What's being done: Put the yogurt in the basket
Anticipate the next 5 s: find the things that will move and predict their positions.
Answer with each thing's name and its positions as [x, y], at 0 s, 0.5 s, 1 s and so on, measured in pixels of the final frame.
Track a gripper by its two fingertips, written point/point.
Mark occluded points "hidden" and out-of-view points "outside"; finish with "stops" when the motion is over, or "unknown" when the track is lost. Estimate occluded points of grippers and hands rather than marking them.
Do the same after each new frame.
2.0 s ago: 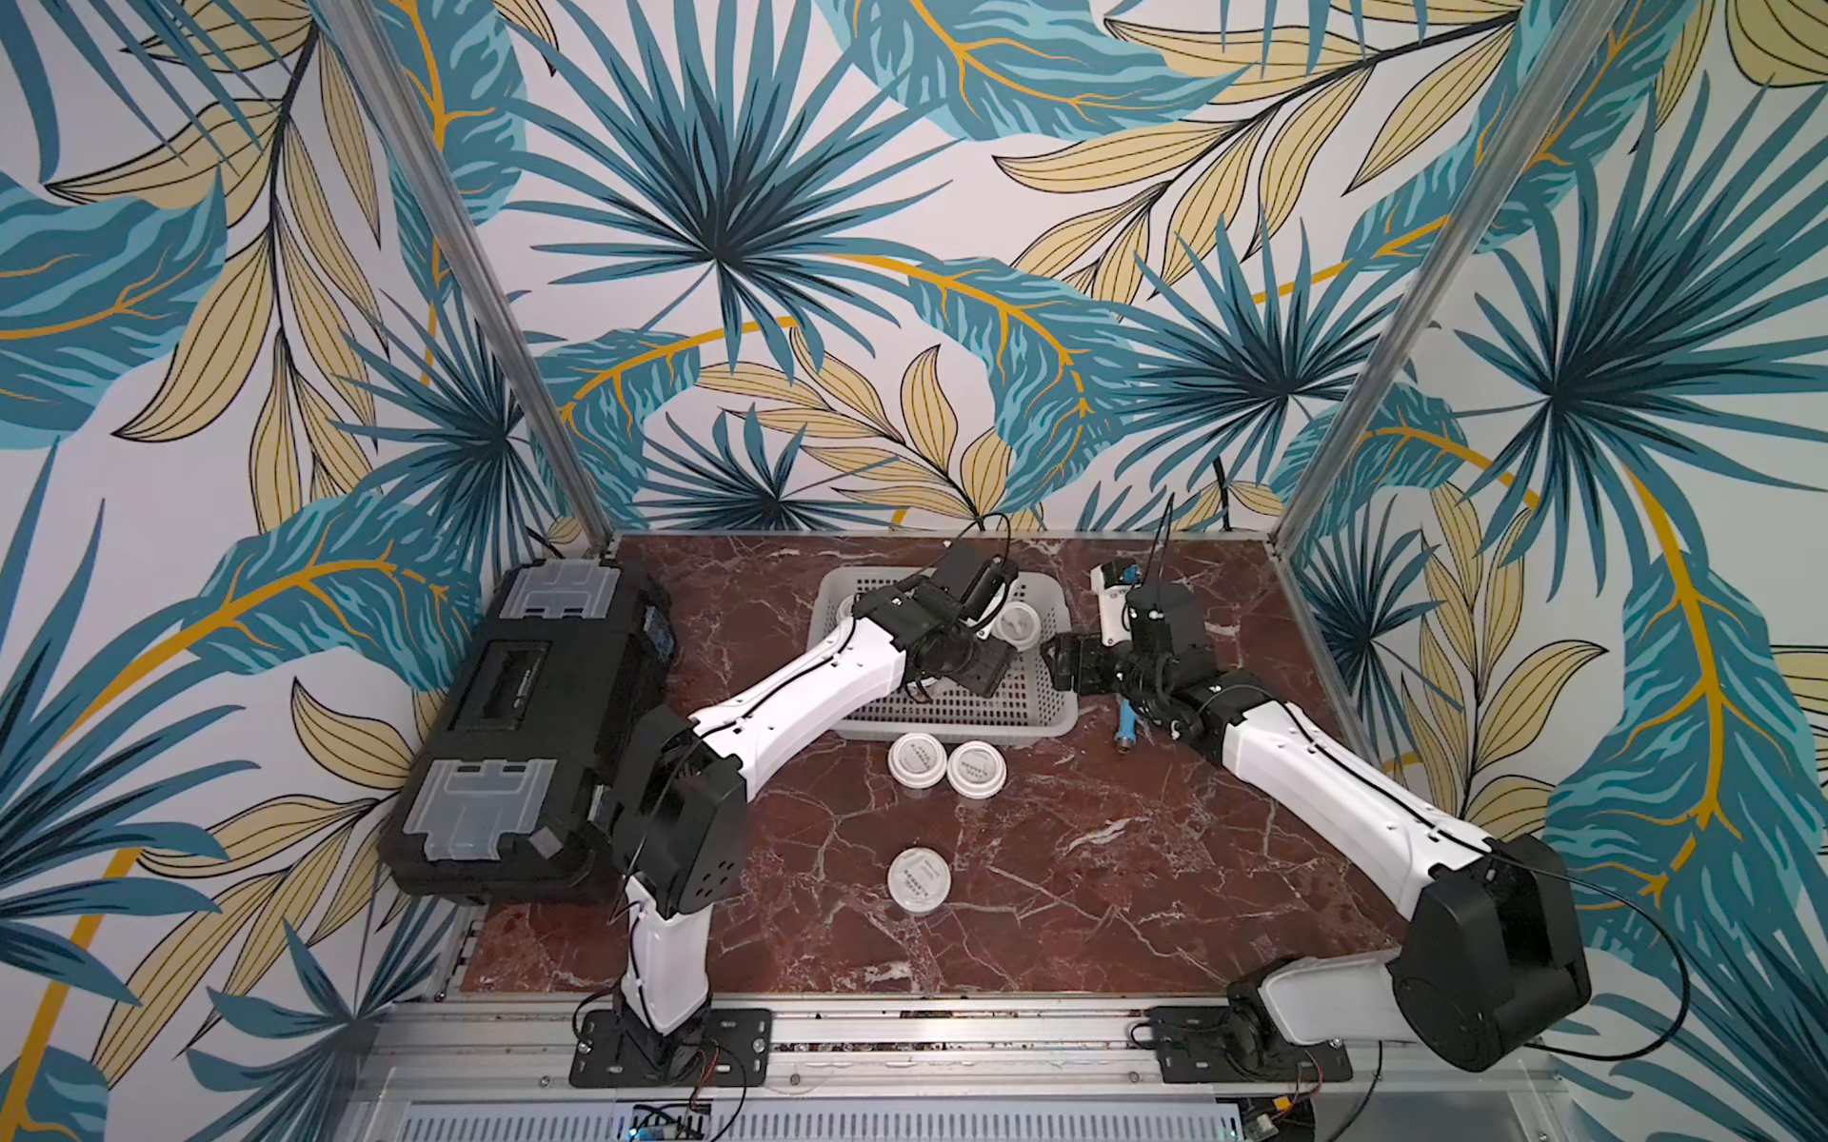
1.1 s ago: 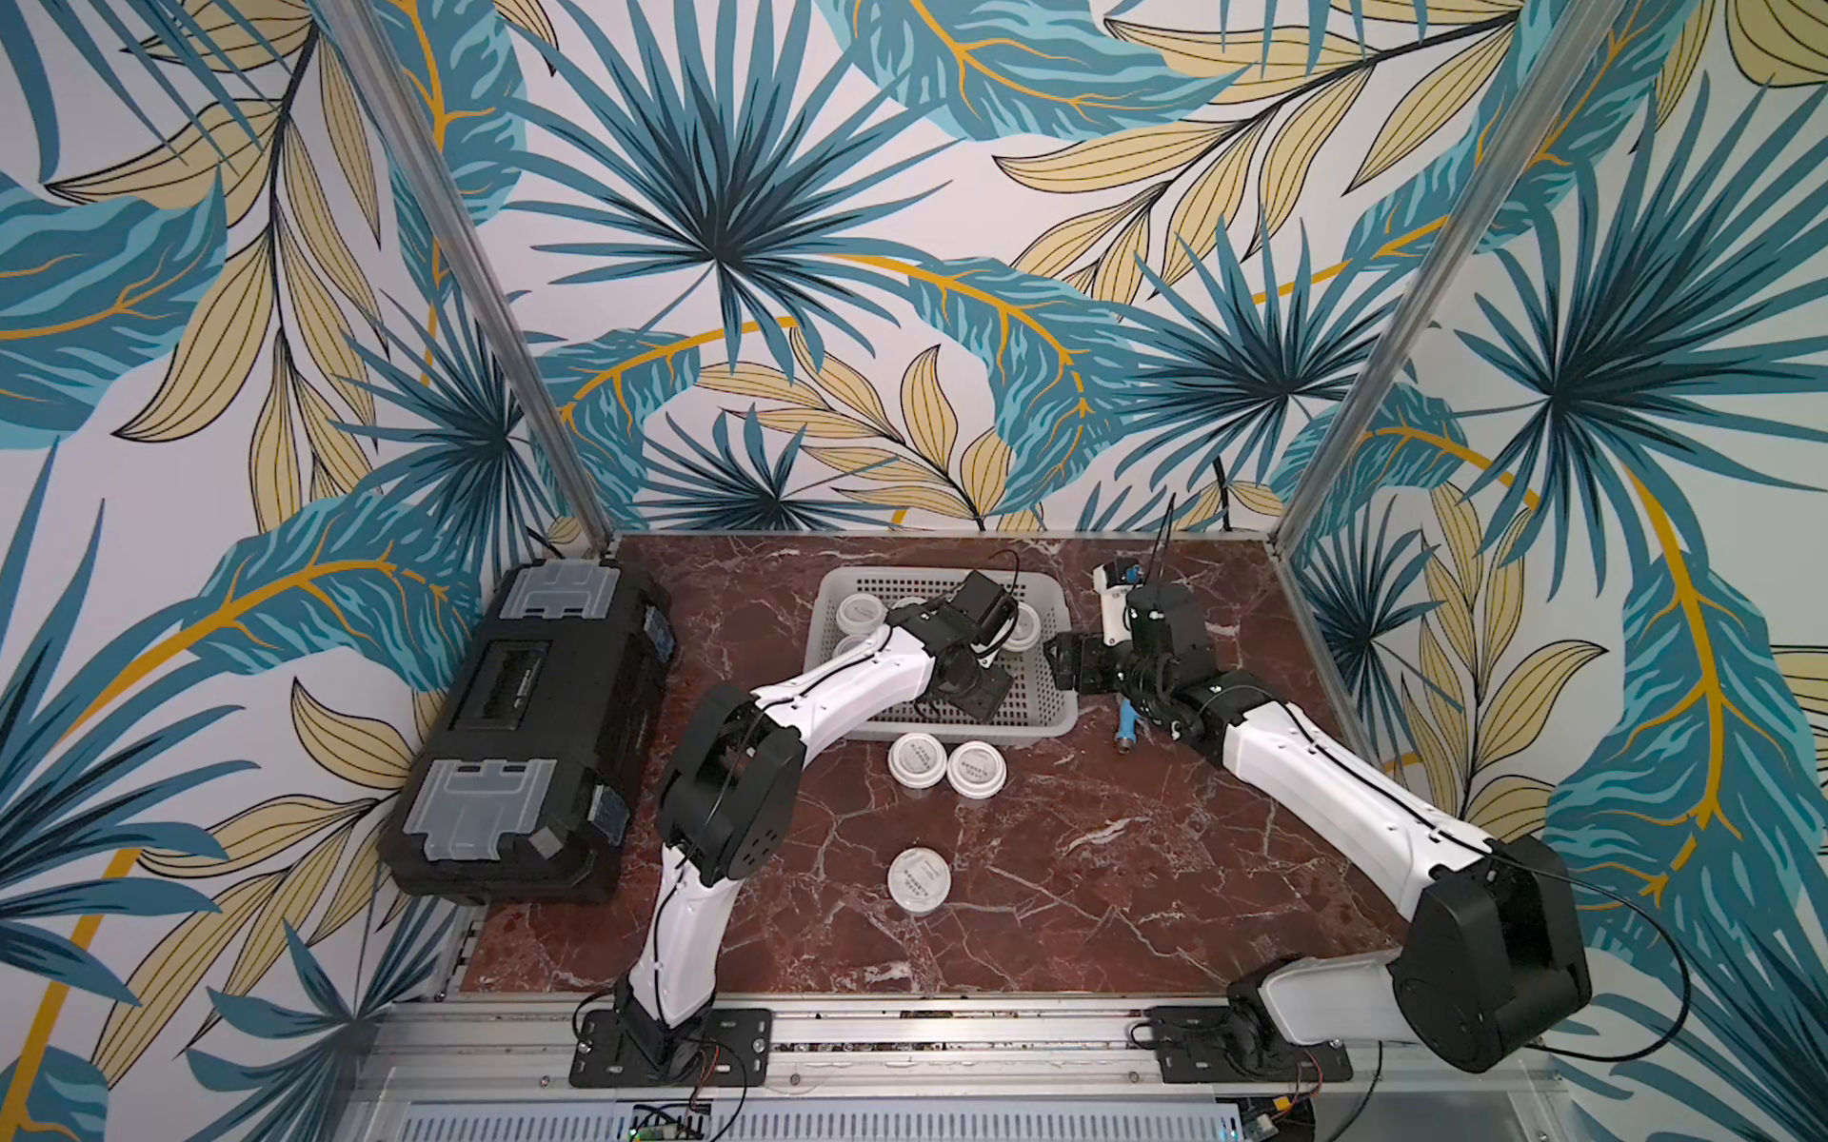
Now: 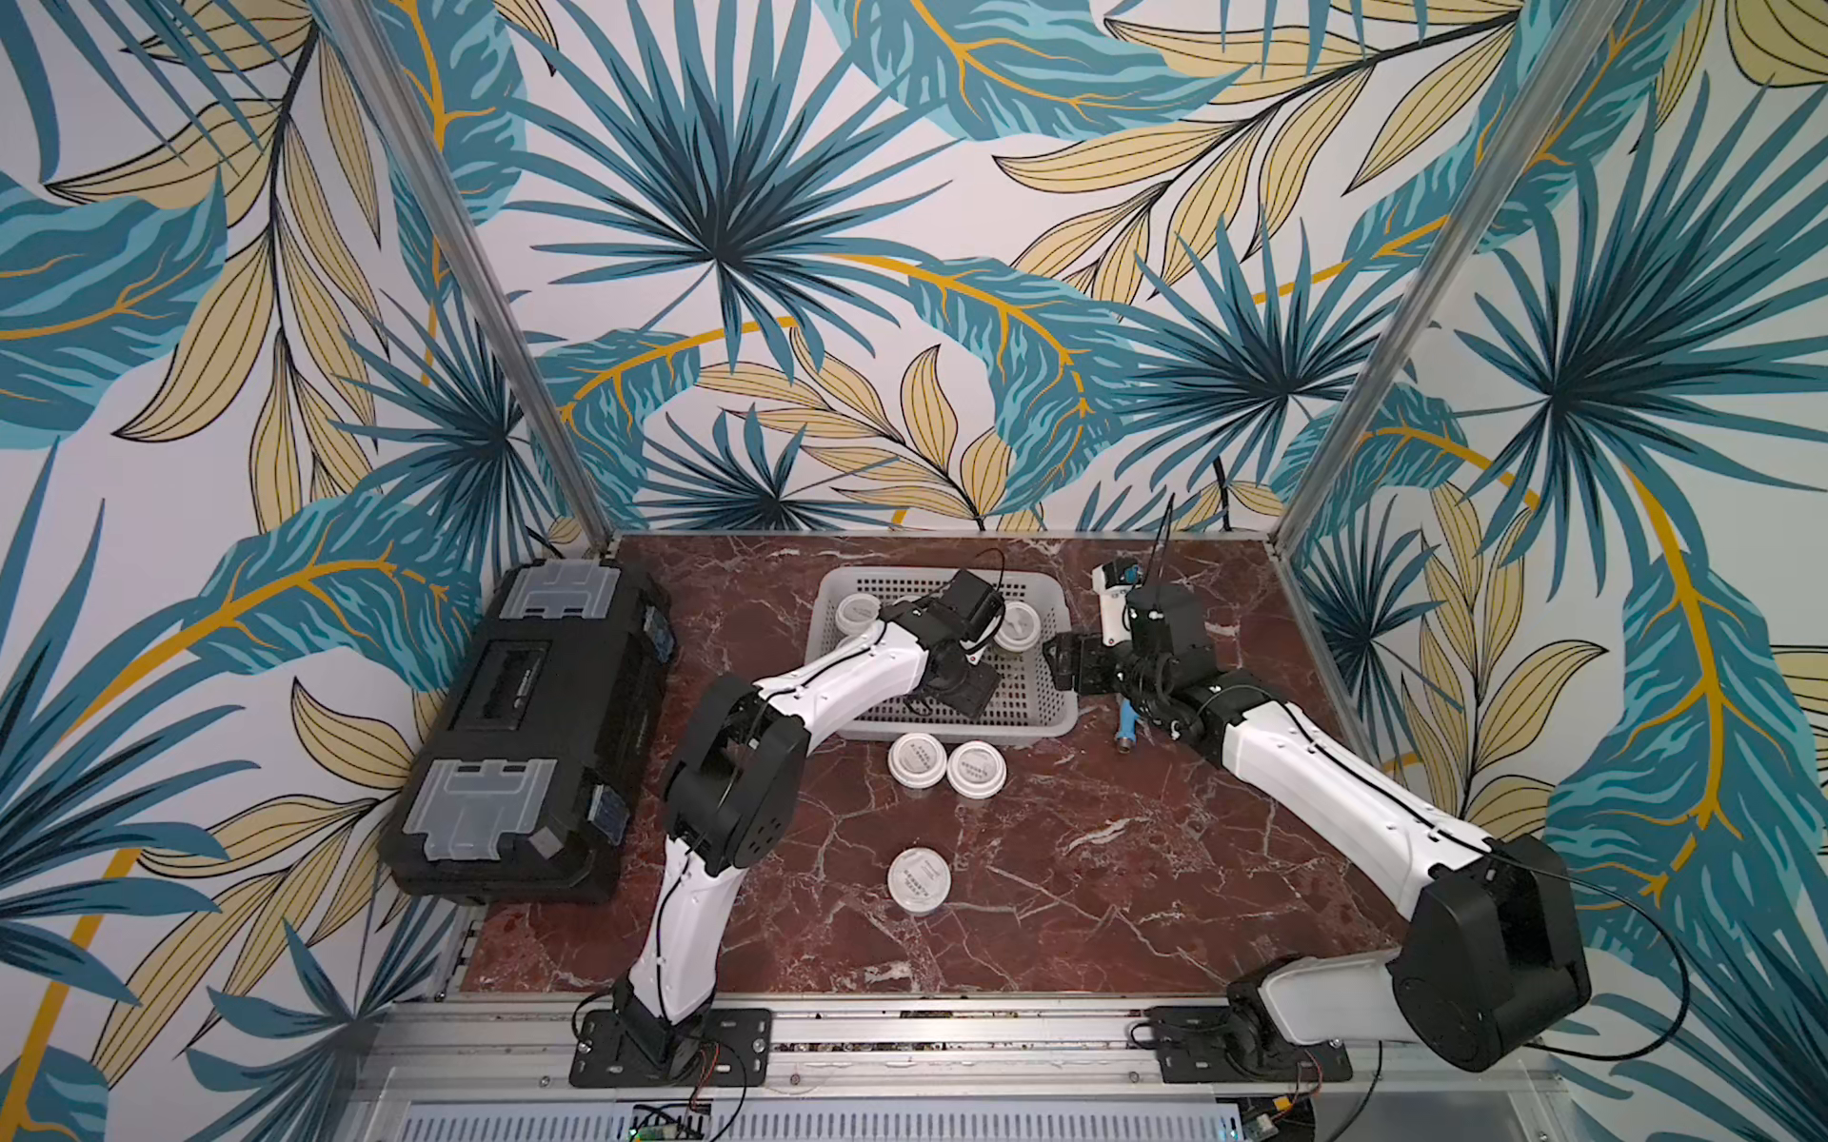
robot's left gripper: [943, 678]/[983, 700] [939, 627]/[993, 652] [813, 633]/[887, 641] [752, 651]/[819, 640] stops
robot's right gripper: [1045, 645]/[1104, 642] [1037, 647]/[1102, 639] [1034, 697]/[1094, 683] [995, 768]/[1056, 741] [967, 778]/[1029, 750] [948, 781]/[1008, 754] [950, 783]/[1010, 757] [951, 776]/[1010, 754] [952, 780]/[1006, 759] [961, 774]/[1009, 757] [970, 776]/[1016, 760]

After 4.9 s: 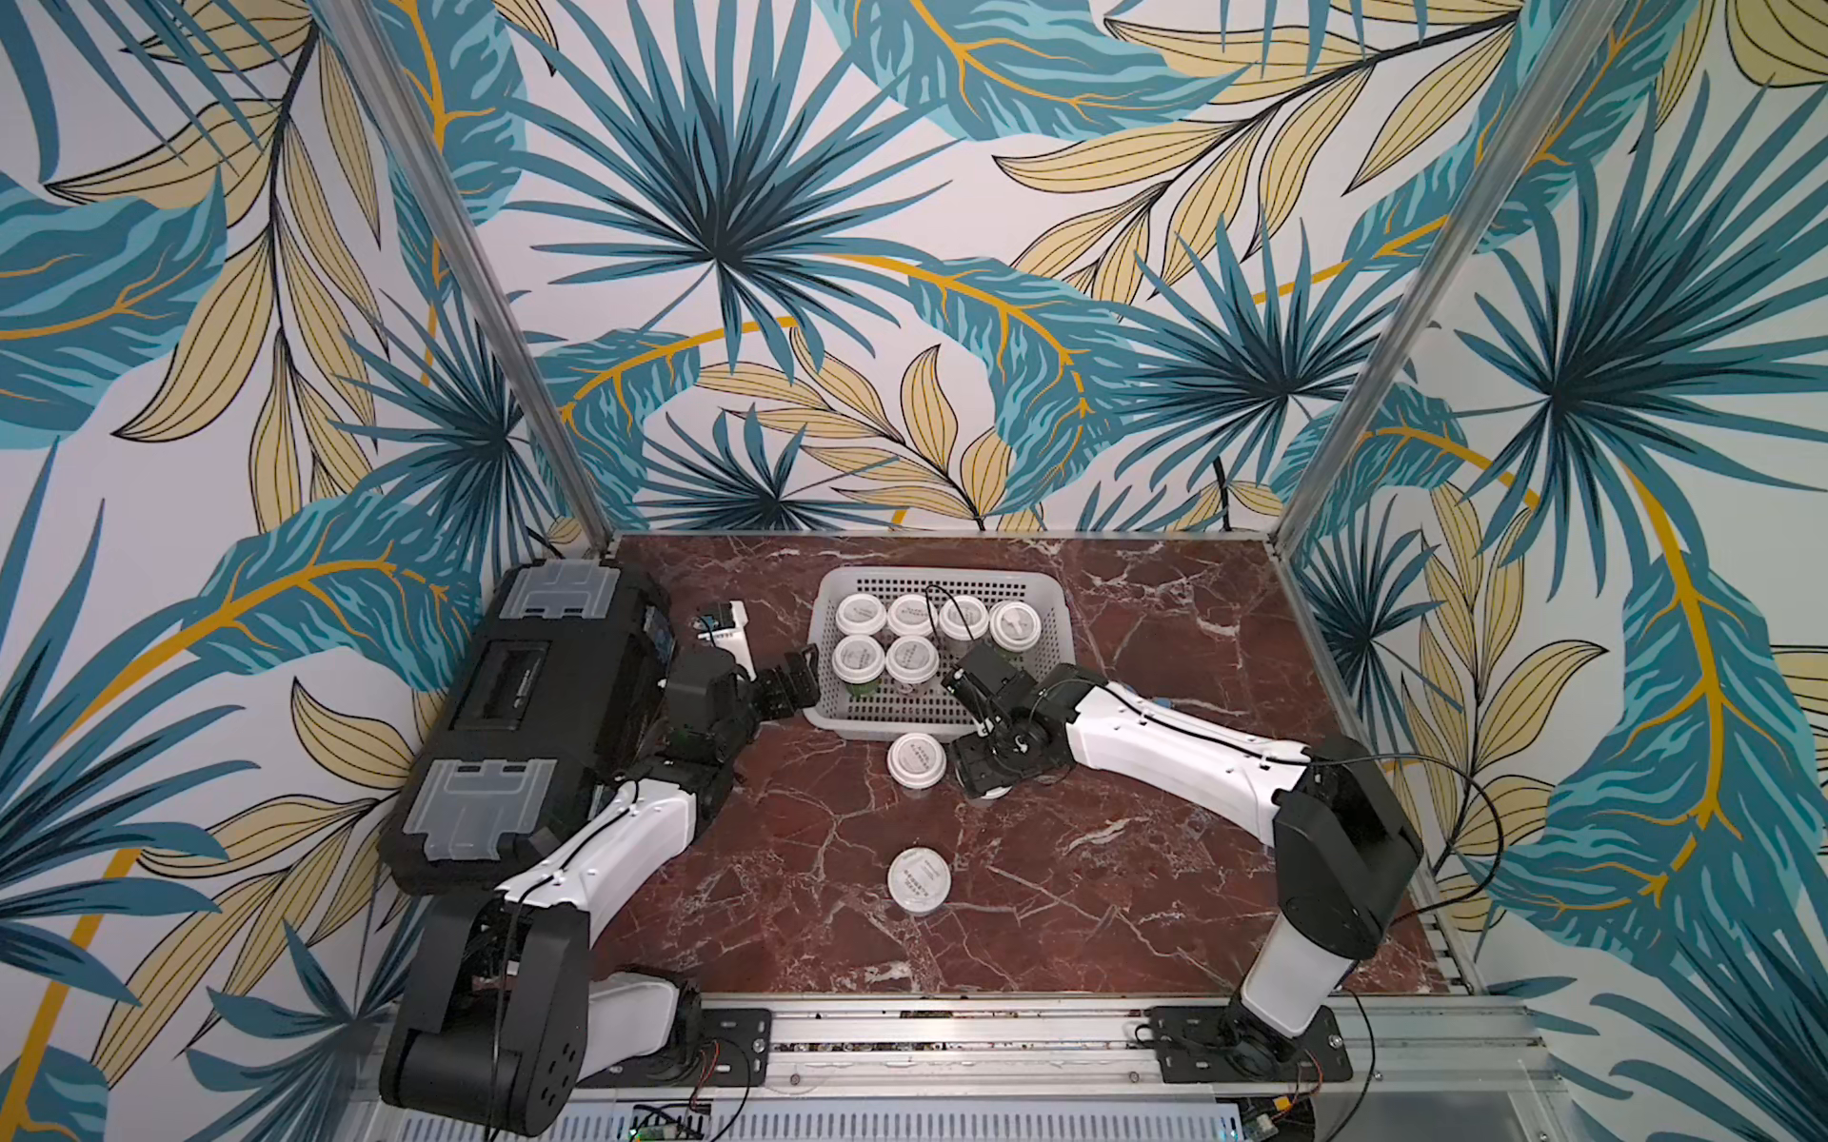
white yogurt cup: [983, 768] [1008, 771] [1004, 738] [1001, 704] [997, 671] [974, 660] stops
robot's right gripper: [966, 776]/[1012, 760] [989, 776]/[1038, 760] [985, 738]/[1036, 721] [973, 706]/[1023, 690] [973, 674]/[1022, 661] [953, 665]/[998, 652] stops

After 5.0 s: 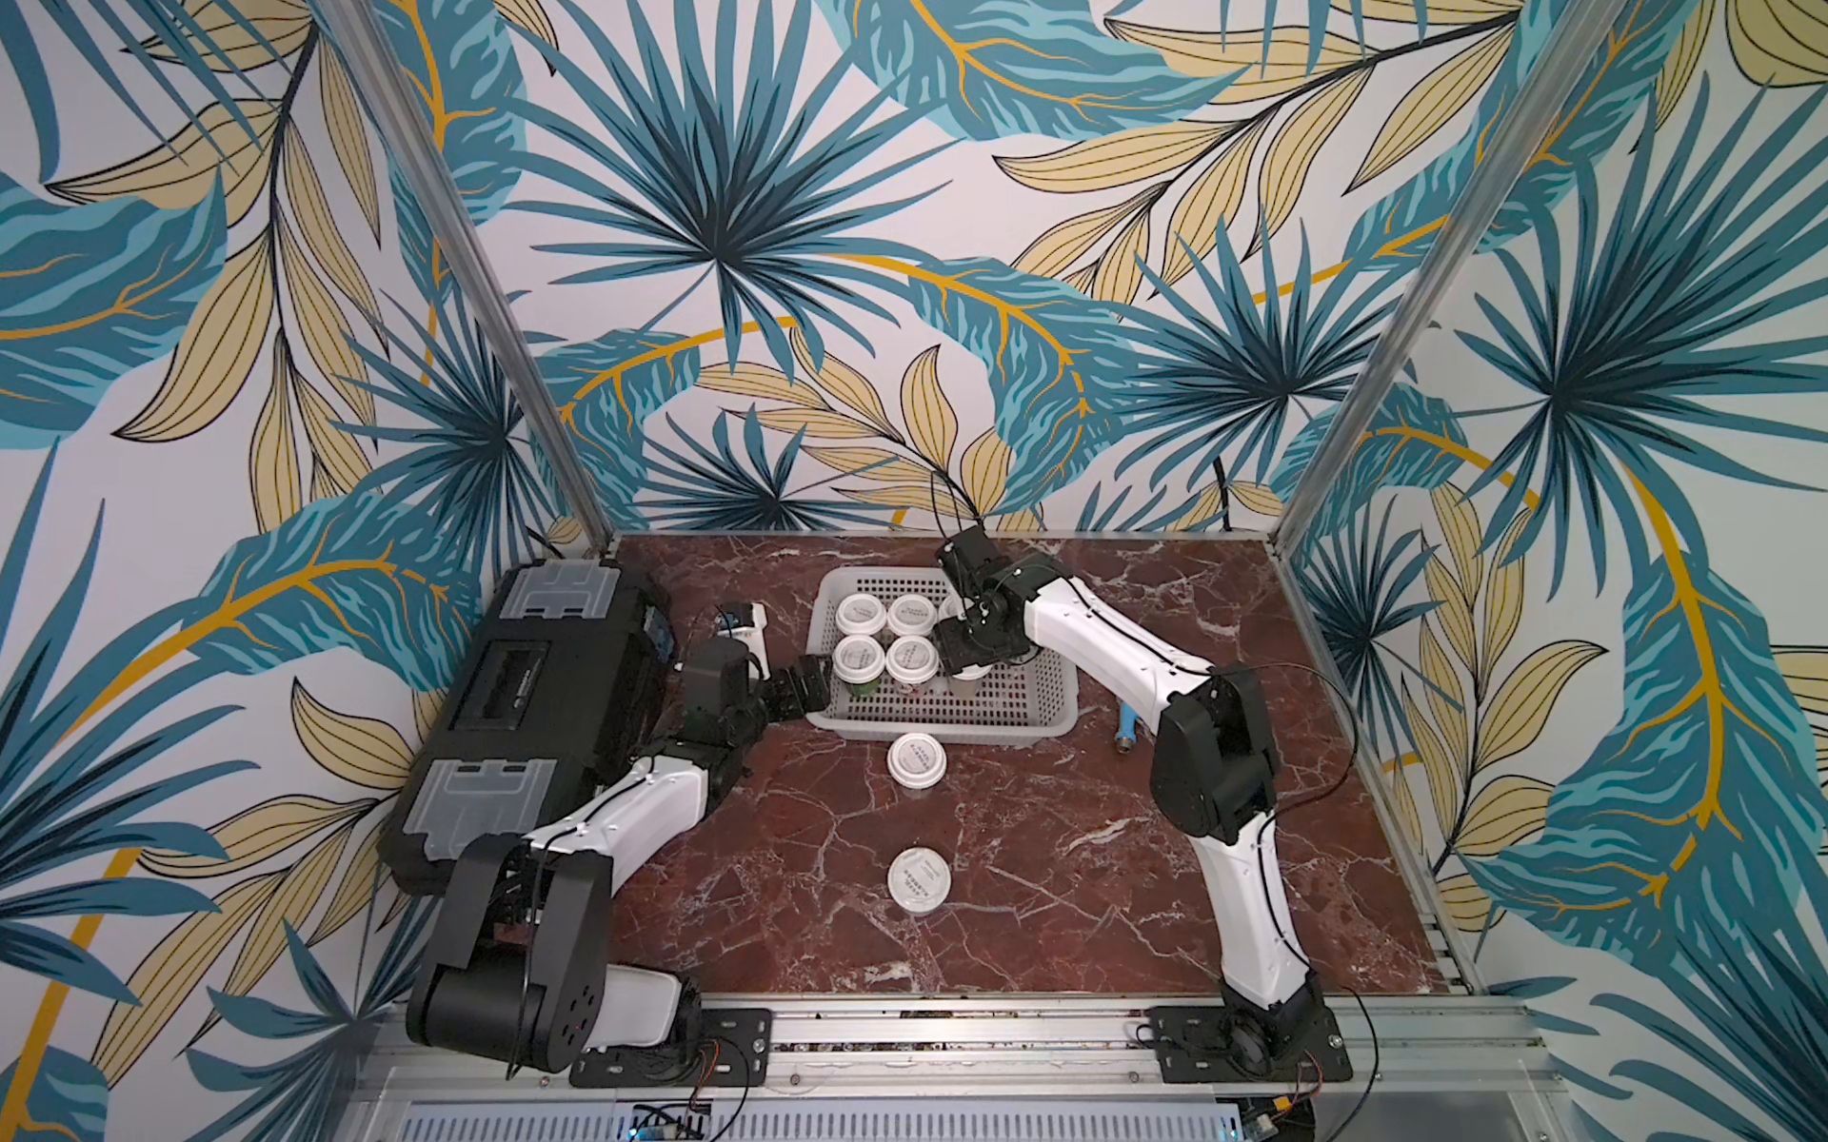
robot's right gripper: [947, 660]/[991, 647] [944, 665]/[998, 649] [951, 662]/[1011, 646] [943, 660]/[1002, 646] [938, 664]/[996, 651] [934, 666]/[991, 655] [936, 671]/[994, 660] [951, 652]/[1011, 640] [949, 713]/[1011, 690] [927, 767]/[991, 734] [903, 787]/[967, 754]

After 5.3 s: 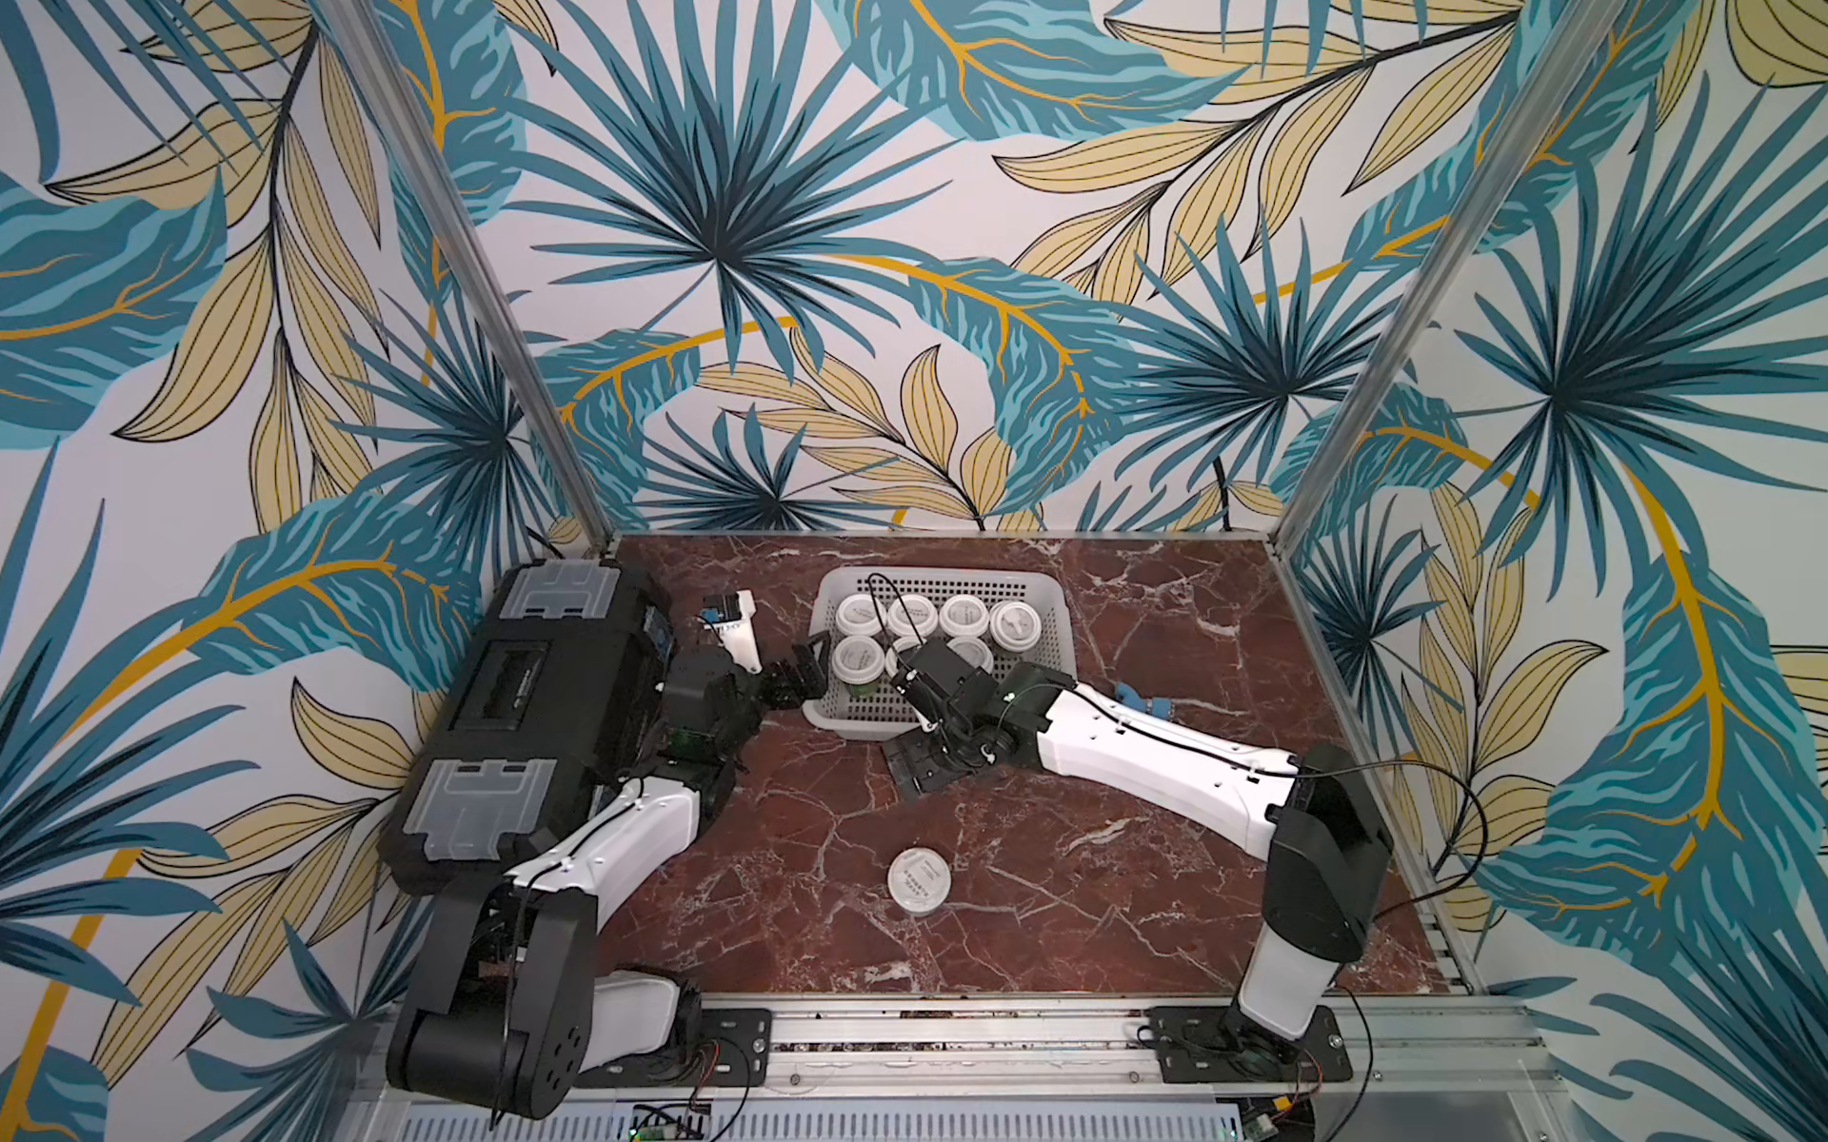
white yogurt cup: hidden hidden hidden hidden hidden hidden [923, 782] [931, 774] [950, 811] [968, 868] [968, 868]
robot's right gripper: [894, 773]/[959, 744] [891, 780]/[955, 752] [891, 776]/[953, 751] [893, 773]/[950, 750] [891, 774]/[947, 752] [892, 772]/[944, 752] [896, 772]/[944, 754] [911, 758]/[960, 741] [947, 735]/[997, 716] [982, 808]/[1044, 781] [978, 900]/[1039, 860]

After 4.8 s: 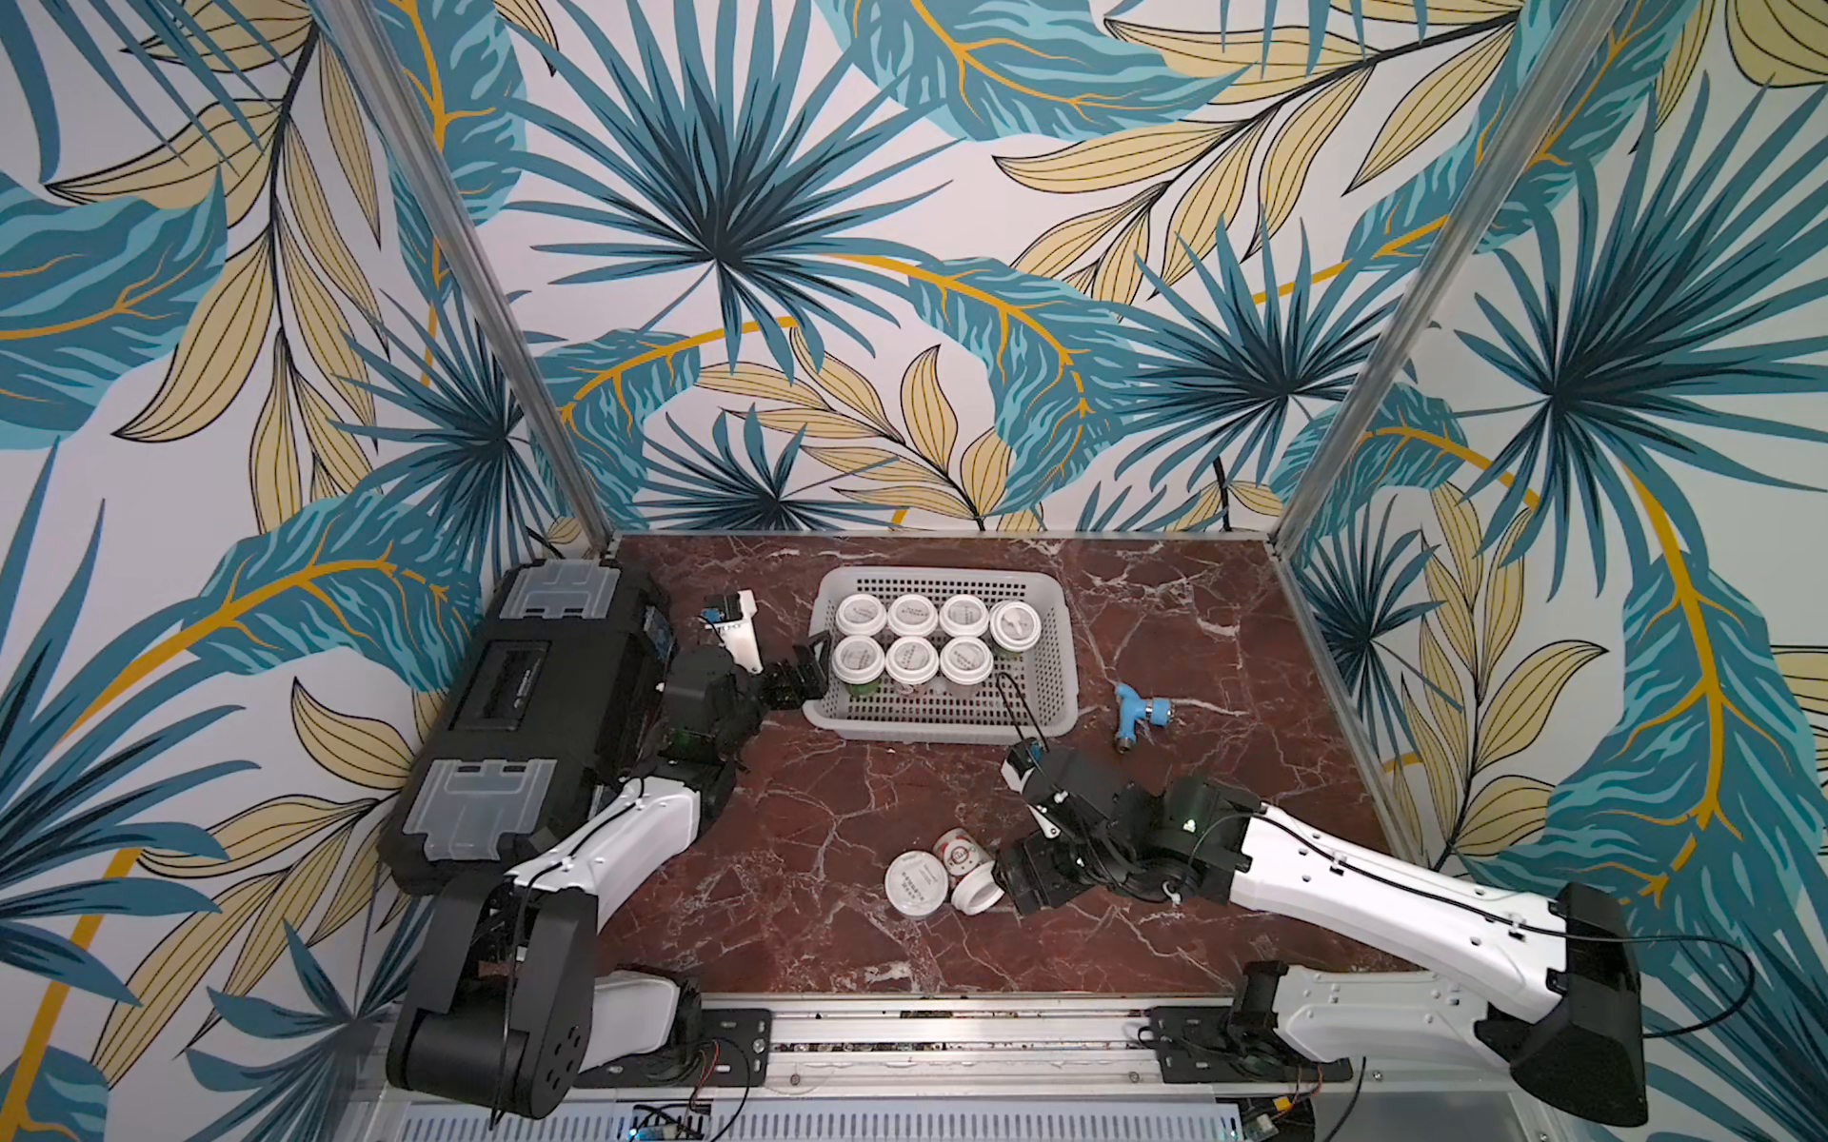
robot's left gripper: [767, 642]/[829, 637] [774, 644]/[836, 641] [775, 644]/[838, 642] [777, 647]/[840, 645] [776, 649]/[840, 646] [776, 649]/[839, 646] [775, 649]/[839, 646] [775, 649]/[839, 646] [785, 658]/[848, 658] stops
robot's right gripper: [997, 877]/[1059, 843] [979, 915]/[1040, 876] [949, 902]/[1008, 864] [957, 907]/[1013, 872] [960, 904]/[1015, 871] [964, 900]/[1015, 871] [970, 887]/[1019, 858] [987, 903]/[1045, 869] [992, 893]/[1053, 858] [986, 897]/[1043, 859] [982, 905]/[1039, 864]

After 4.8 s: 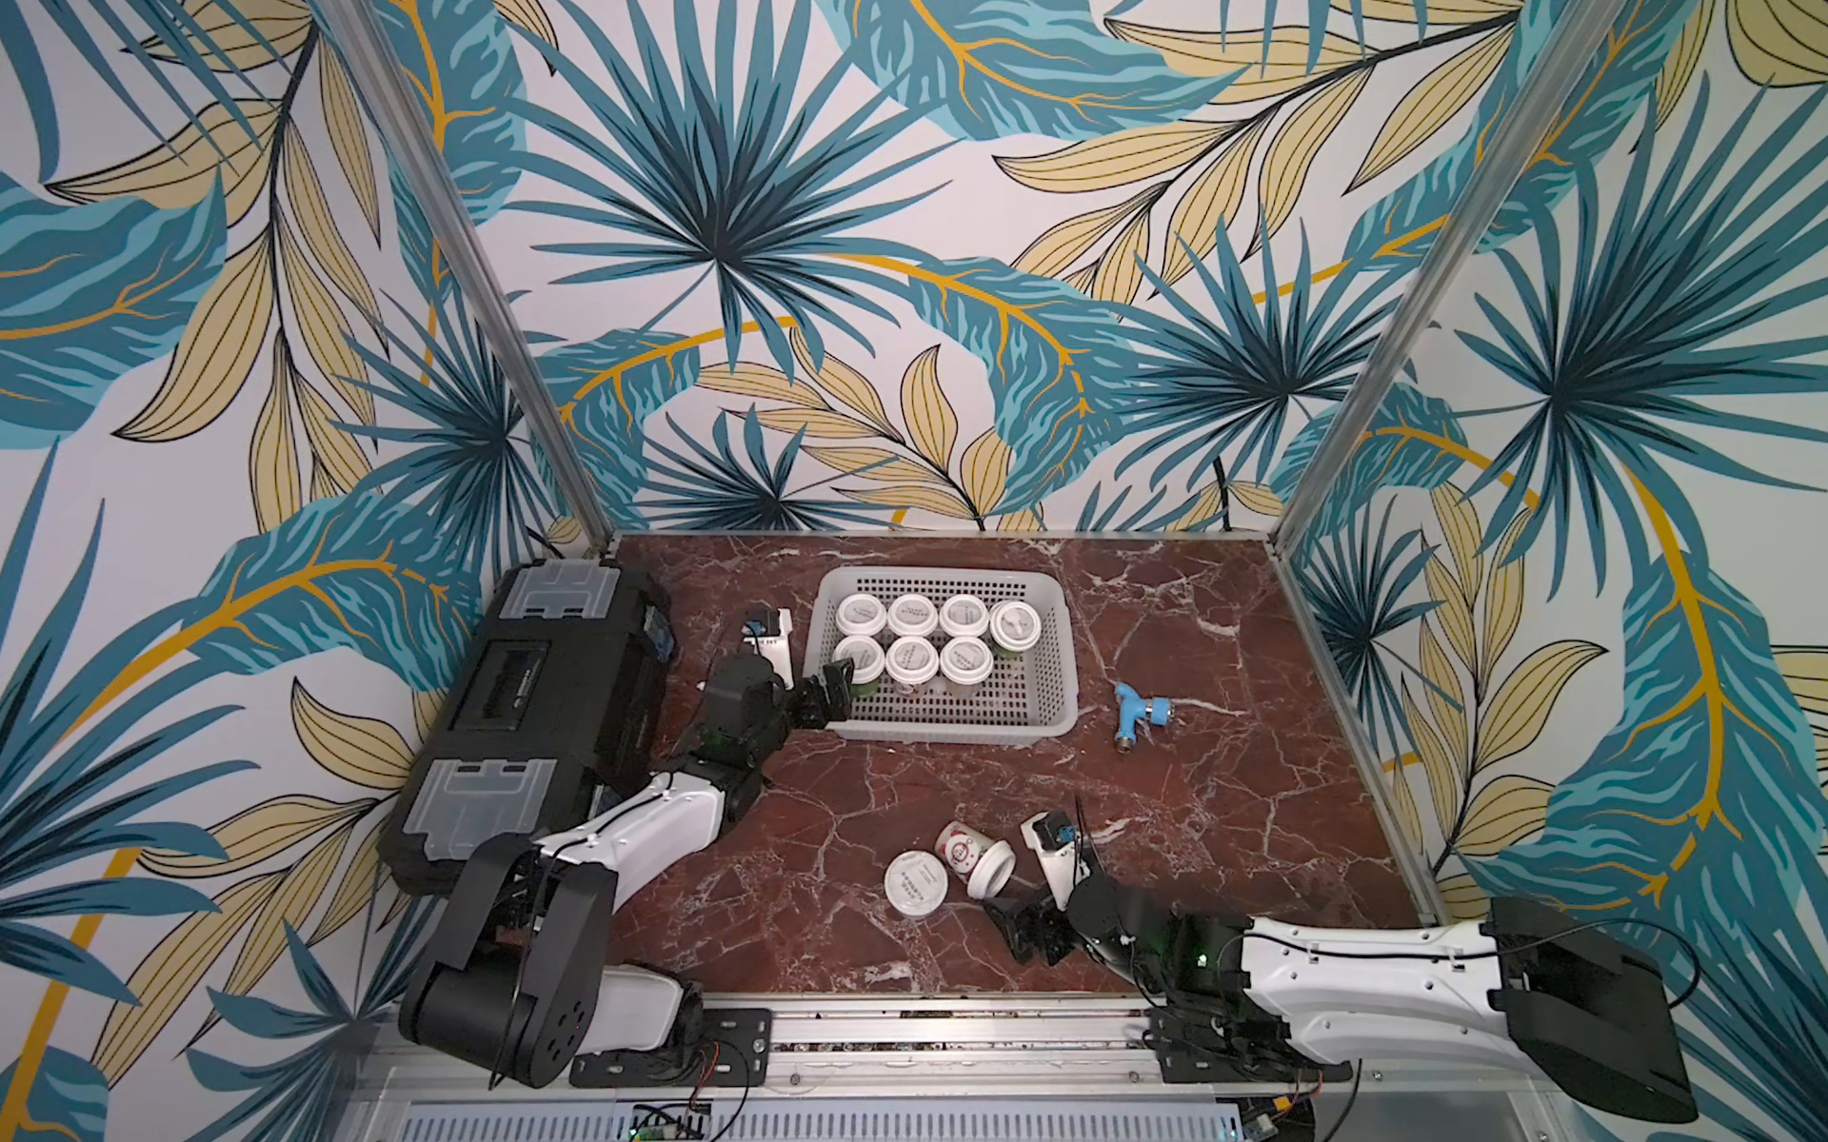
white yogurt cup: [974, 859] [974, 859] [977, 856] [978, 852] [979, 835] [982, 805] [994, 766] [1008, 724] [1028, 697] [1028, 686] [1028, 676]
robot's right gripper: [986, 900]/[1041, 861] [973, 907]/[1030, 866] [976, 895]/[1025, 859] [974, 886]/[1013, 857] [982, 875]/[1018, 849] [987, 842]/[1025, 818] [995, 792]/[1038, 772] [1007, 714]/[1052, 704] [1017, 707]/[1061, 699] [1012, 688]/[1055, 679] [1019, 686]/[1061, 676]

